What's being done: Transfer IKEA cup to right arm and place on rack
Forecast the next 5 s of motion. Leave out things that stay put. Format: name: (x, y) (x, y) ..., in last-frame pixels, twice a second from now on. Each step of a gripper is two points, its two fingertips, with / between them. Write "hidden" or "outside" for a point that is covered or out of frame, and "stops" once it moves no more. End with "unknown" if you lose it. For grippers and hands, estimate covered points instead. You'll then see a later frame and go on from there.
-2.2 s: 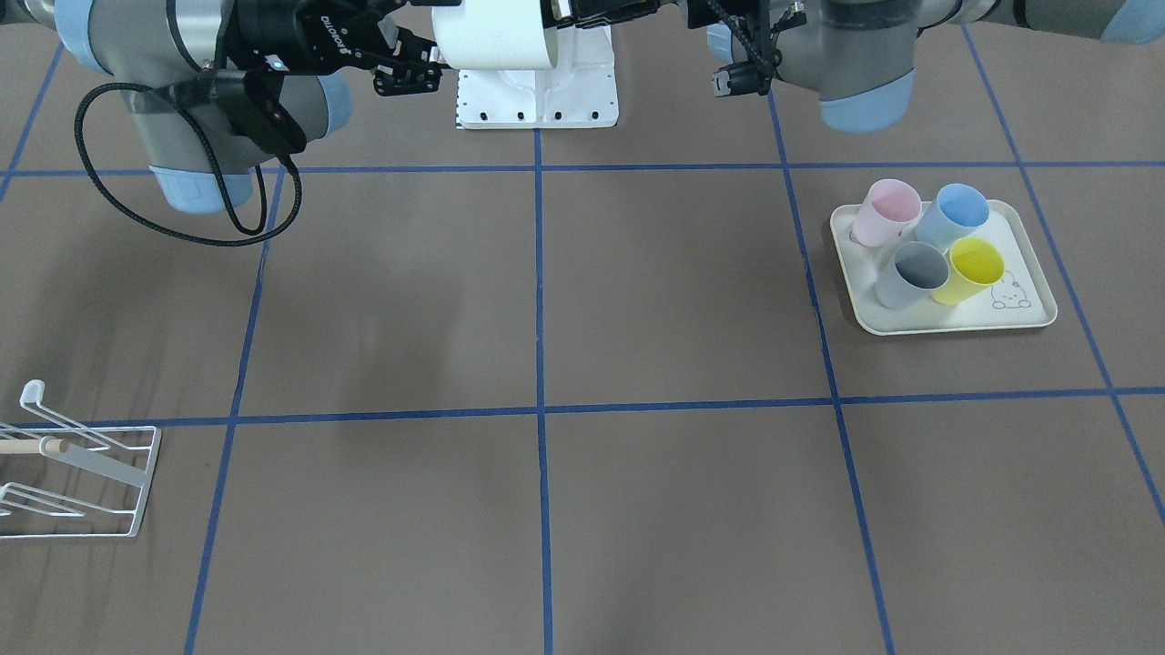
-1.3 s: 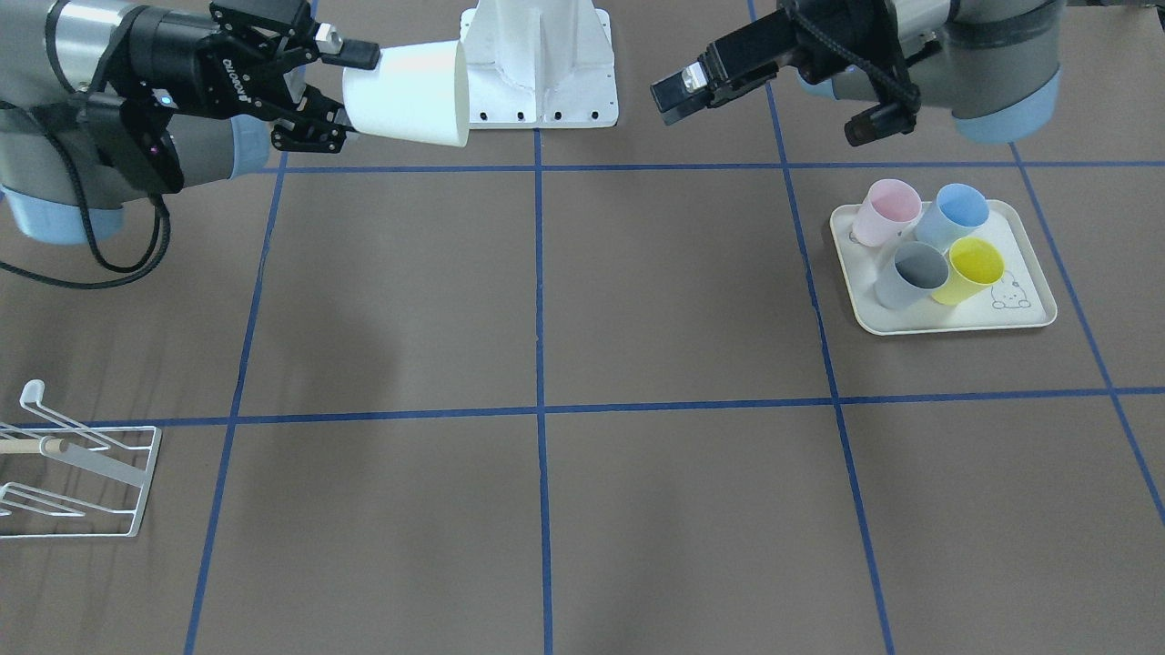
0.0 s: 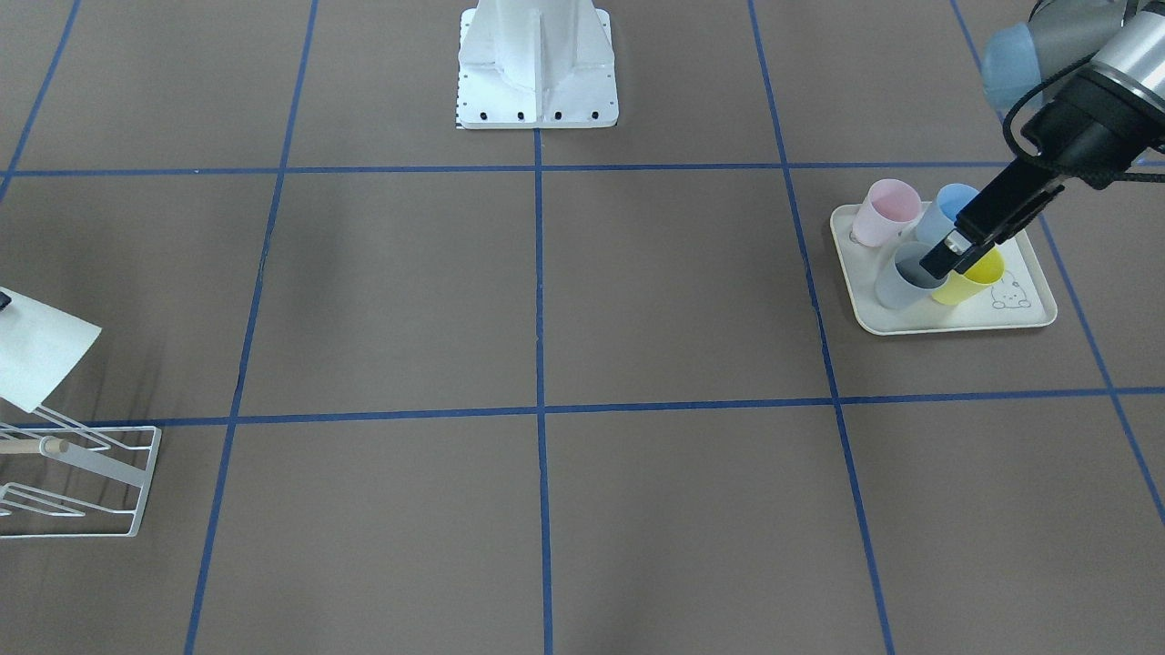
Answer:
white cup: (36, 348) hidden hidden hidden hidden hidden (0, 395) (4, 400) (12, 408) (18, 415) (18, 417)
robot's left gripper: (951, 269)/(929, 271) (970, 277)/(950, 283) (976, 274)/(957, 282) (978, 266)/(959, 272) (978, 263)/(959, 270) (977, 263)/(958, 270) (976, 263)/(957, 270) (975, 262)/(956, 269) (975, 261)/(955, 268) (973, 260)/(954, 266) (1003, 262)/(977, 266)
robot's right gripper: (0, 310)/outside outside outside outside outside outside outside outside outside outside outside

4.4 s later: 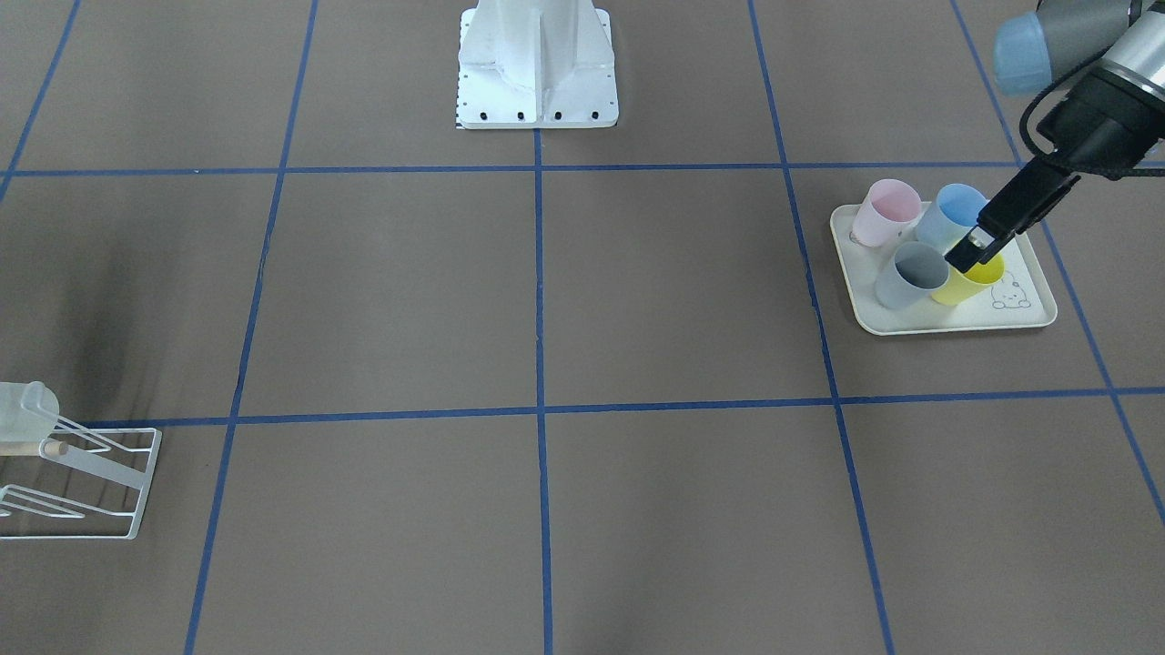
light blue cup: (952, 217) (952, 217) (952, 217) (952, 217) (952, 217) (952, 217) (952, 215) (951, 206) (951, 197) (955, 187) (1002, 164)
robot's left gripper: (974, 260)/(954, 266) (994, 262)/(970, 266) (1103, 264)/(1051, 267) (1122, 248)/(1057, 255) (1045, 233)/(984, 237) (1022, 215)/(963, 216) (1020, 208)/(963, 210) (1003, 211)/(958, 213) (968, 208)/(964, 208) (977, 184)/(975, 184) (1031, 160)/(1029, 160)
robot's right gripper: outside outside outside outside outside (3, 343)/outside (6, 344)/outside (7, 344)/outside (10, 343)/outside (12, 341)/outside (36, 333)/outside

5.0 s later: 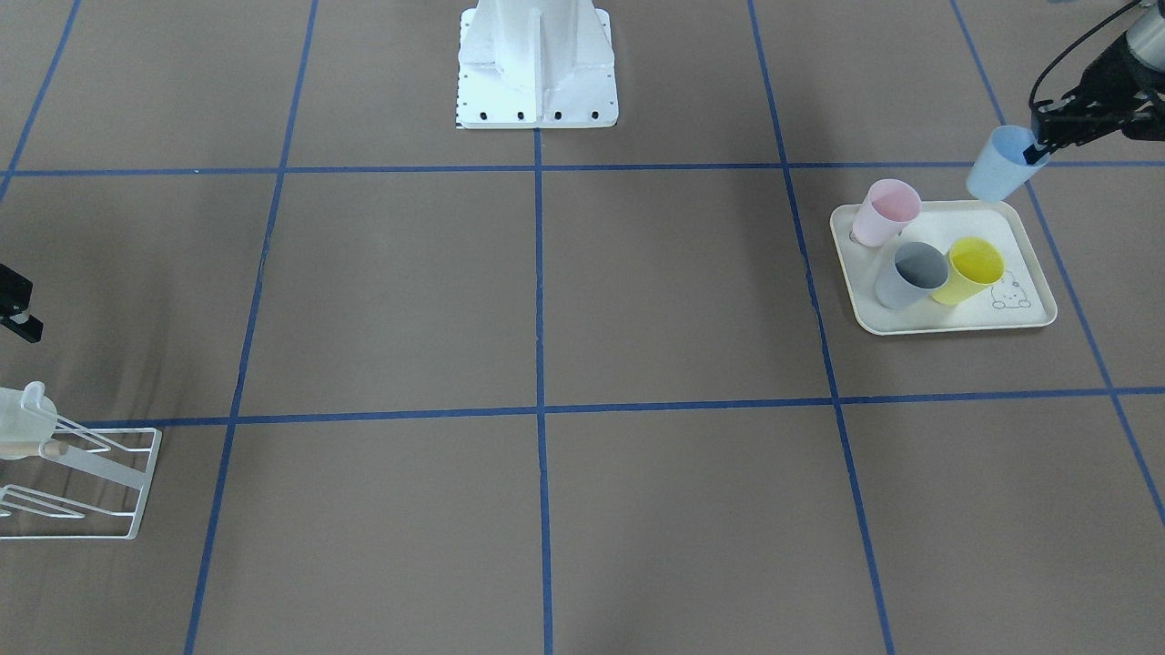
light blue cup: (1003, 164) (952, 173) (902, 182) (851, 191) (741, 160) (684, 120) (638, 79) (597, 40) (565, 8) (543, 2) (526, 0)
robot's left gripper: (1032, 160)/(1030, 160) (1027, 164)/(1025, 164) (981, 180)/(979, 180) (881, 188)/(880, 187) (755, 162)/(754, 161) (672, 125)/(671, 124) (637, 88)/(637, 87) (617, 31)/(617, 30) outside outside outside
robot's right gripper: (36, 333)/outside (92, 325)/(4, 348) (154, 310)/(81, 334) (245, 272)/(186, 303) (307, 220)/(257, 264) (350, 139)/(317, 195) (402, 50)/(390, 120) outside/(434, 76) outside/(459, 57) outside/(479, 31) outside/(483, 28)

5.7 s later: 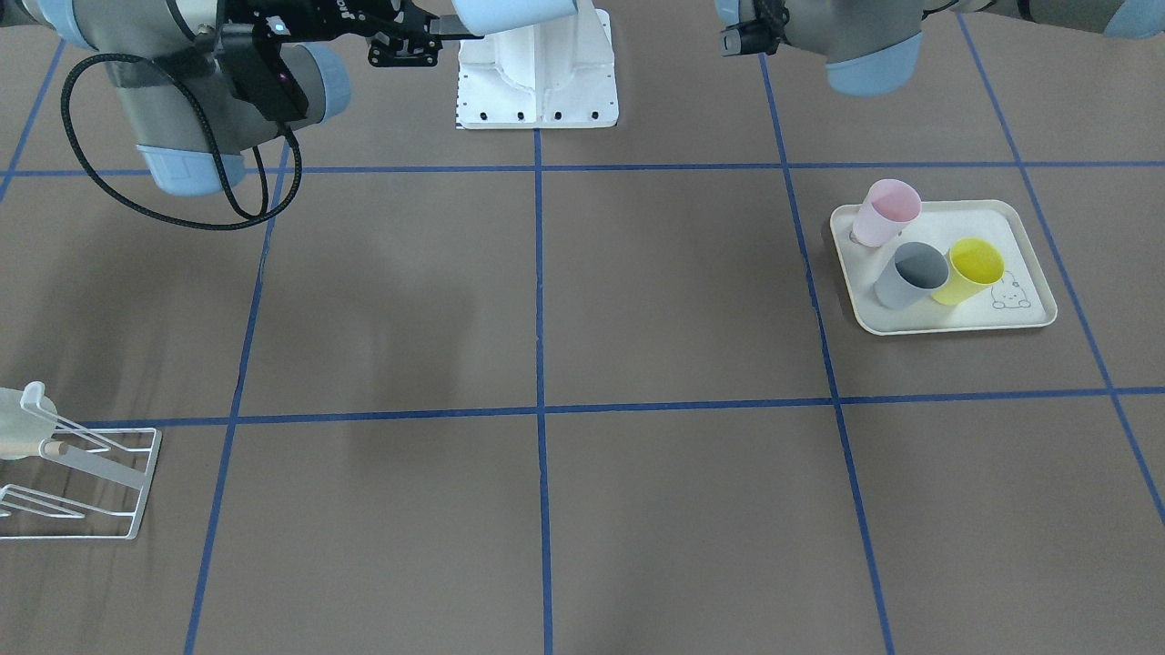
light blue cup: (513, 2) (507, 3) (502, 3) (500, 3) (489, 11) (478, 18) (461, 68) (434, 170) (333, 227) (233, 284) (136, 302)
robot's left gripper: outside outside outside outside outside (568, 5)/outside (659, 93)/(657, 70) (775, 175)/(757, 154) (854, 210)/(816, 194) (945, 229)/(889, 222) (1013, 246)/(951, 247)
robot's right gripper: outside/(484, 27) outside/(485, 27) outside/(486, 25) outside/(488, 18) outside/(482, 24) outside/(474, 28) (439, 29)/(452, 91) (422, 143)/(412, 195) (338, 235)/(310, 277) (230, 269)/(190, 300) (152, 275)/(96, 291)

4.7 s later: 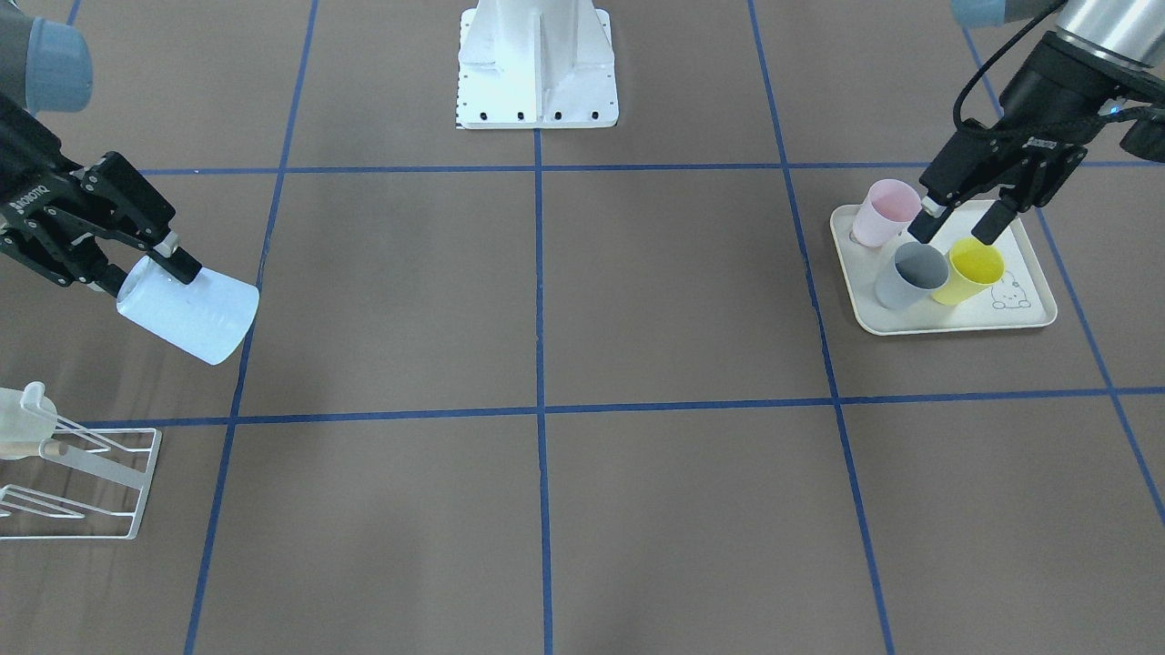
light blue cup: (187, 309) (93, 296) (63, 316) (41, 339) (22, 362) (25, 381) (29, 393) (33, 398) (37, 402) (44, 406) (53, 409)
robot's left gripper: (979, 241)/(920, 238) (1032, 246)/(969, 248) (1046, 243)/(984, 248) (1049, 240)/(988, 246) (1048, 238)/(987, 244) (1046, 236)/(986, 242) stops
robot's right gripper: (192, 277)/(146, 300) (110, 271)/(50, 282) (35, 273)/outside (12, 310)/outside (20, 338)/outside (25, 362)/outside (30, 370)/outside (46, 374)/outside (50, 380)/outside (64, 396)/outside (73, 387)/outside

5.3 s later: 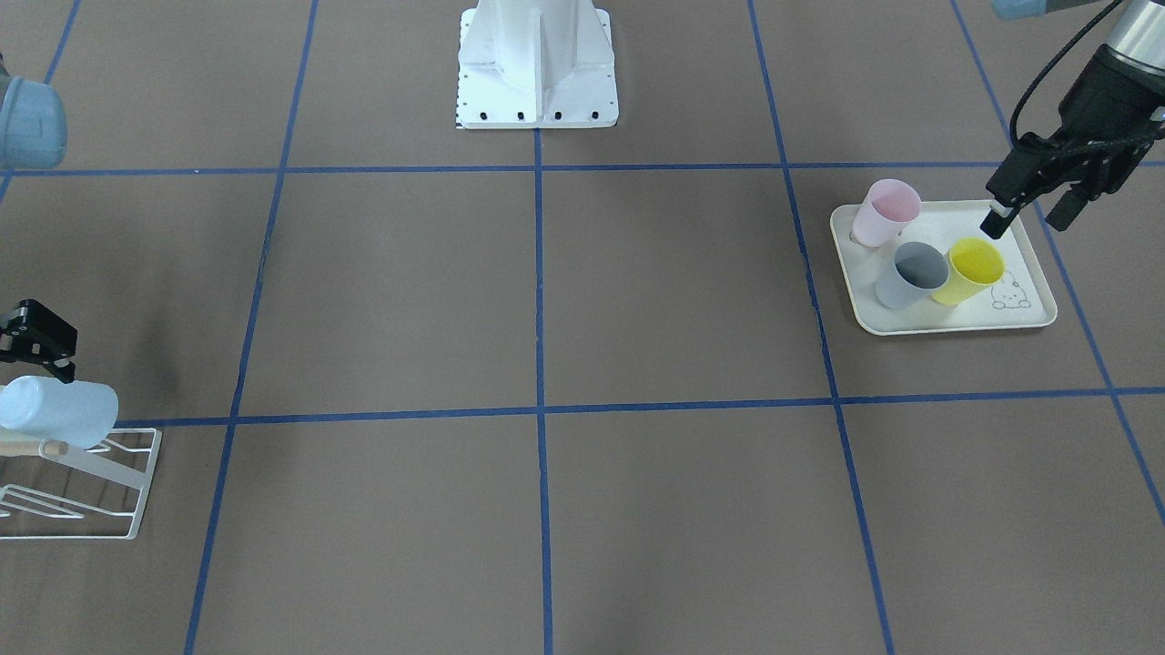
pink cup: (886, 211) (886, 211) (886, 211) (886, 211) (886, 211) (886, 211) (885, 210) (881, 208) (878, 206) (835, 202) (790, 197)
robot's left gripper: (1053, 227)/(991, 234) (1078, 211)/(1013, 219) (1055, 236)/(992, 246) (981, 226)/(922, 236) (955, 202)/(897, 209) (954, 196)/(896, 203) (945, 199)/(895, 205) (927, 200)/(896, 204) (905, 198)/(903, 198) (896, 160)/(895, 160) (843, 168)/(842, 168)
robot's right gripper: (66, 374)/outside (68, 360)/outside (75, 356)/outside (82, 356)/outside (88, 354)/outside (90, 354)/outside (90, 354)/outside (91, 353)/outside (91, 353)/outside (96, 352)/outside (145, 345)/(50, 366)

